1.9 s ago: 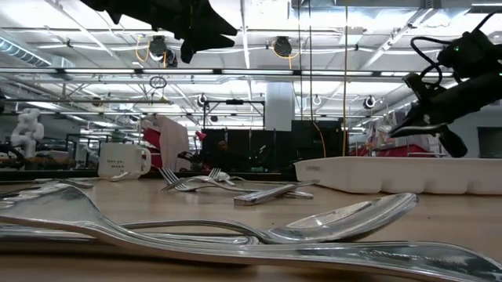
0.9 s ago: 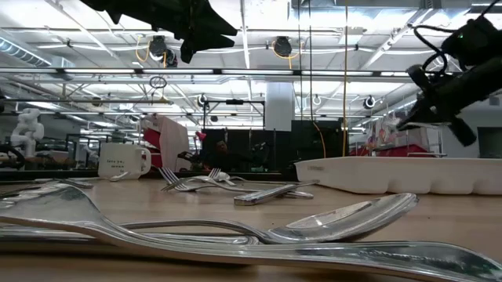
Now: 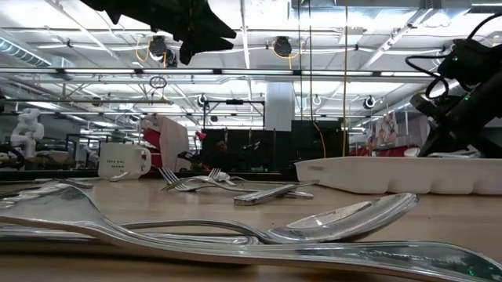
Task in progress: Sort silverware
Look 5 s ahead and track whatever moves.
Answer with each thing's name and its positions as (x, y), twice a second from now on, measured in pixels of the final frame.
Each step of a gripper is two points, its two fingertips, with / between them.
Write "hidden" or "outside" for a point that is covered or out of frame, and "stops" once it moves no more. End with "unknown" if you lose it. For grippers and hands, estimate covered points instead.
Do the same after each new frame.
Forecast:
robot's left gripper: (234, 46)/(237, 36) (233, 49)/(236, 39) (233, 49)/(236, 39) (234, 49)/(236, 39) (234, 49)/(236, 39) (234, 47)/(238, 37) outside outside outside (147, 12)/outside (146, 16)/outside
robot's right gripper: (419, 160)/(419, 160) (420, 168)/(420, 168) (421, 173)/(422, 174) (418, 172)/(424, 175) (410, 141)/(415, 144) (404, 84)/(408, 86) outside outside outside (376, 26)/(366, 48) (483, 37)/(455, 61)

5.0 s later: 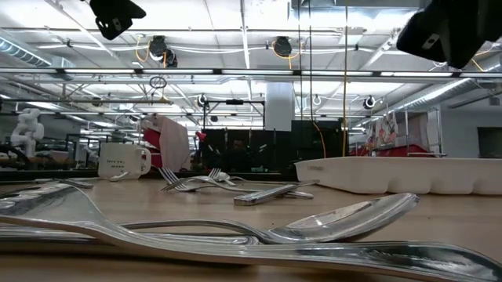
silver spoon: (298, 224) (298, 224) (298, 224) (298, 224) (298, 224) (298, 224) (298, 224) (295, 225) (291, 227) (284, 188) (277, 139)
silver fork: (220, 243) (220, 243) (220, 243) (220, 243) (220, 243) (220, 243) (220, 243) (220, 243) (220, 243) (214, 249) (206, 256)
robot's left gripper: (146, 16)/outside (135, 22)/outside outside outside outside outside outside outside outside stops
robot's right gripper: (483, 37)/(455, 61) (431, 67)/(418, 91) (454, 106)/(455, 144) (351, 77)/(376, 111) (289, 68)/(323, 117) (423, 90)/(464, 136) (397, 136)/(436, 177) (367, 184)/(409, 227) (356, 204)/(377, 223) (363, 211)/(364, 212) (333, 162)/(333, 162)

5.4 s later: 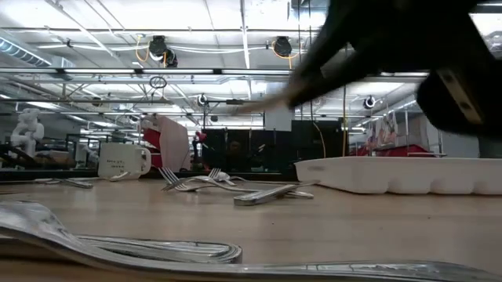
silver spoon: (271, 99) hidden hidden hidden hidden (430, 72) (439, 89) (448, 106) (436, 117) (422, 124) (423, 113)
robot's right gripper: (291, 83)/(291, 83) outside outside outside (439, 15)/(439, 15) (456, 42)/(456, 42) (465, 65)/(465, 65) (444, 78)/(444, 78) (422, 92)/(422, 92) (415, 103)/(415, 103) (421, 92)/(421, 92)

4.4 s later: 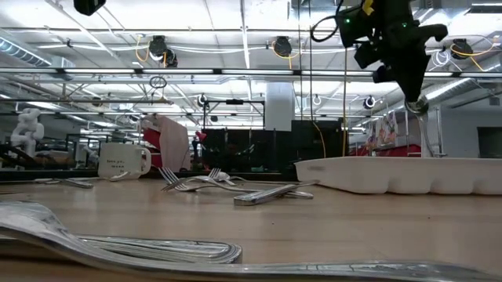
silver spoon: (422, 125) (421, 118) (428, 95) (435, 72) (478, 125) (461, 132) (441, 143) (426, 147) (416, 153) hidden hidden
robot's left gripper: outside outside (176, 11)/outside (188, 32)/(196, 21) (191, 38)/(199, 28) (190, 42)/(198, 33) (189, 45)/(197, 36) stops
robot's right gripper: (415, 101)/(415, 101) (419, 95)/(419, 95) (428, 63)/(428, 63) (450, 63)/(450, 63) (459, 103)/(459, 103) (443, 109)/(443, 109) (427, 126)/(427, 126) (412, 136)/(412, 136) (400, 143)/(400, 143) (399, 157)/(399, 157) (397, 164)/(397, 164)

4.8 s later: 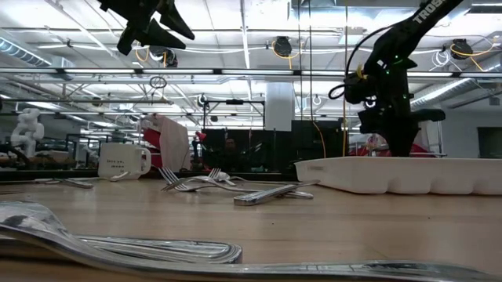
robot's left gripper: (189, 46)/(197, 38) (188, 47)/(197, 38) (188, 46)/(197, 38) (188, 46)/(197, 38) (190, 45)/(198, 36) (215, 68)/(222, 57) (245, 134)/(255, 124) (266, 158)/(277, 149) (284, 165)/(298, 156) (298, 160)/(311, 153) (273, 172)/(288, 166)
robot's right gripper: (398, 163)/(398, 163) (395, 164)/(394, 164) (397, 164)/(394, 164) (397, 164)/(392, 164) (362, 129)/(360, 128) (329, 59)/(327, 61) (342, 19)/(341, 24) (354, 8)/(353, 14) (354, 9)/(353, 14) (366, 14)/(362, 21) (367, 14)/(362, 22)

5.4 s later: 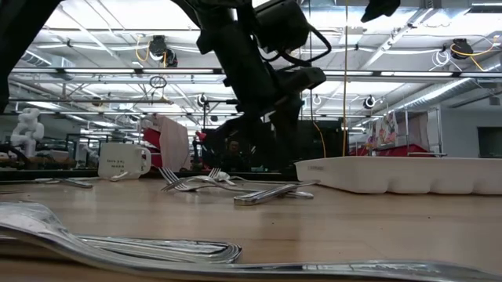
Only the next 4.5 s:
silver table knife: (273, 193) (273, 193) (273, 193) (273, 193) (273, 193) (267, 187) (258, 177) (278, 134) (350, 72) (375, 94)
robot's left gripper: (285, 166)/(300, 160) (289, 165)/(304, 156) (280, 170)/(308, 155) (284, 167)/(313, 158) (282, 199)/(306, 199) (290, 207)/(293, 207) (293, 195)/(294, 195) (291, 148)/(292, 148) (364, 65)/(364, 64) (377, 90)/(377, 89)
robot's right gripper: (366, 13)/(361, 23) (365, 13)/(362, 23) (365, 13)/(362, 23) (365, 13)/(362, 23) (366, 12)/(363, 22) (367, 12)/(363, 22) (367, 12)/(363, 22) (367, 13)/(363, 23) (392, 2)/(388, 14) outside

